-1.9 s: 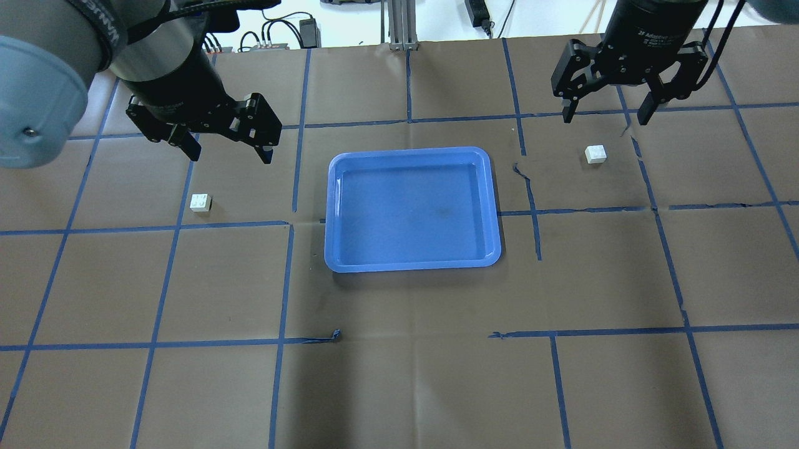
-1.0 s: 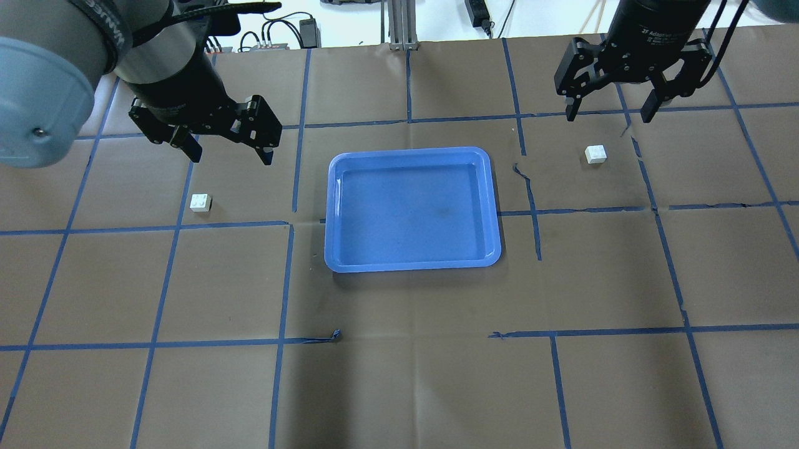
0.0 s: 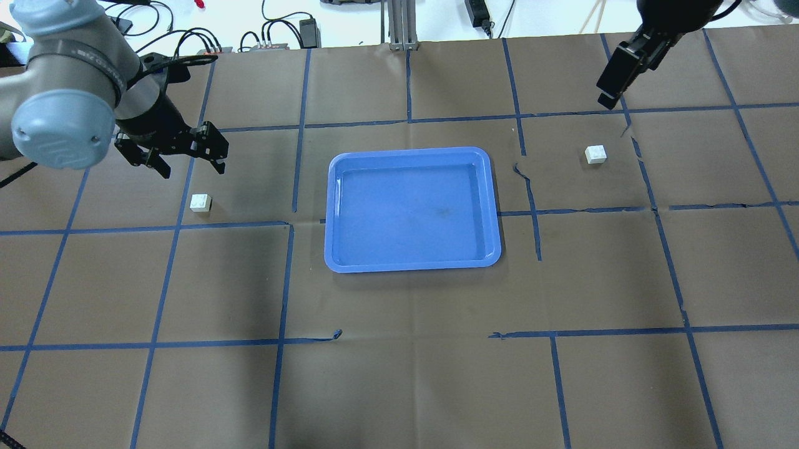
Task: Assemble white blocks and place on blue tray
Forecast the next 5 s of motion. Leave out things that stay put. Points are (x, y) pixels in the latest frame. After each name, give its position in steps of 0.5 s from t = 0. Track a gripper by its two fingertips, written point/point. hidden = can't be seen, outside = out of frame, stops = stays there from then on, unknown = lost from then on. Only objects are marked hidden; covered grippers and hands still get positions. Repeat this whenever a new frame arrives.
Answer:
robot's left gripper: (172, 173)/(221, 169) (184, 196)/(228, 195) (188, 196)/(228, 197) (185, 191)/(223, 194) (183, 199)/(221, 201) (190, 204)/(219, 206) (196, 196)/(211, 197) (258, 180)/(272, 184) (345, 186)/(357, 196) (390, 202)/(396, 216) (398, 205)/(401, 220)
robot's right gripper: (607, 104)/(646, 68) (675, 96)/(675, 49) (700, 74)/(682, 31) (678, 80)/(662, 38) (653, 120)/(639, 84) (626, 148)/(614, 112) (613, 159)/(601, 124) (607, 168)/(595, 134) (603, 171)/(592, 141) (598, 169)/(591, 147) (598, 159)/(593, 146)

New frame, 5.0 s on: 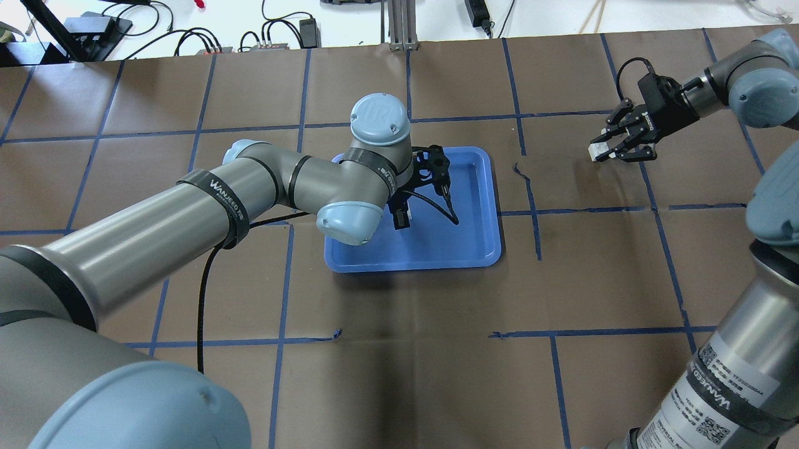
white block: (599, 151) (607, 130) (599, 133) (558, 146) (504, 156) (449, 177) (433, 200) (428, 210) (423, 213) stops
robot's left gripper: (398, 206)/(401, 220) (400, 211)/(402, 225) (391, 186)/(397, 225) (338, 148)/(350, 189) (265, 128)/(296, 166) (233, 135)/(288, 148) (226, 142)/(288, 140) (215, 143)/(278, 141) (205, 146)/(269, 142) stops
robot's right gripper: (599, 158)/(594, 145) (605, 139)/(601, 125) (595, 143)/(593, 127) (564, 158)/(563, 143) (497, 164)/(499, 149) (435, 184)/(437, 168) (429, 212)/(429, 197) (423, 219)/(423, 204) (417, 221)/(419, 206) stops

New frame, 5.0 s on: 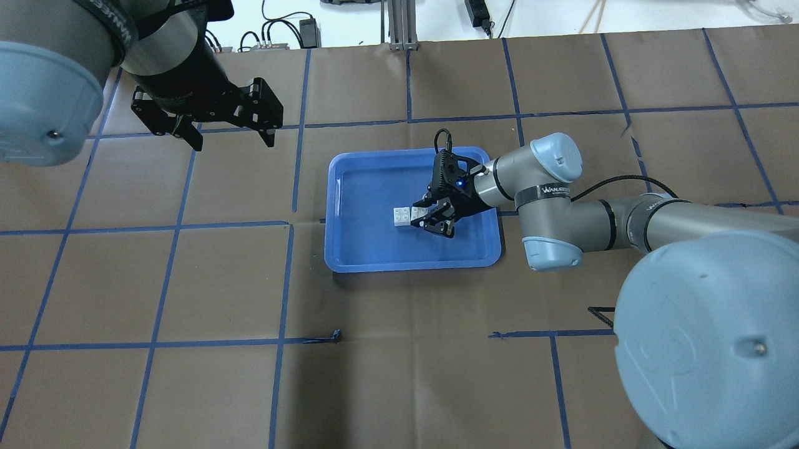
robot's right gripper: (415, 223)/(416, 209) (414, 225)/(415, 210) (411, 227)/(413, 212) (411, 227)/(413, 212) (411, 226)/(413, 211) (411, 225)/(413, 210) (411, 225)/(413, 210) (411, 227)/(413, 208) (412, 231)/(415, 202) (419, 213)/(428, 176) (451, 185)/(475, 154)

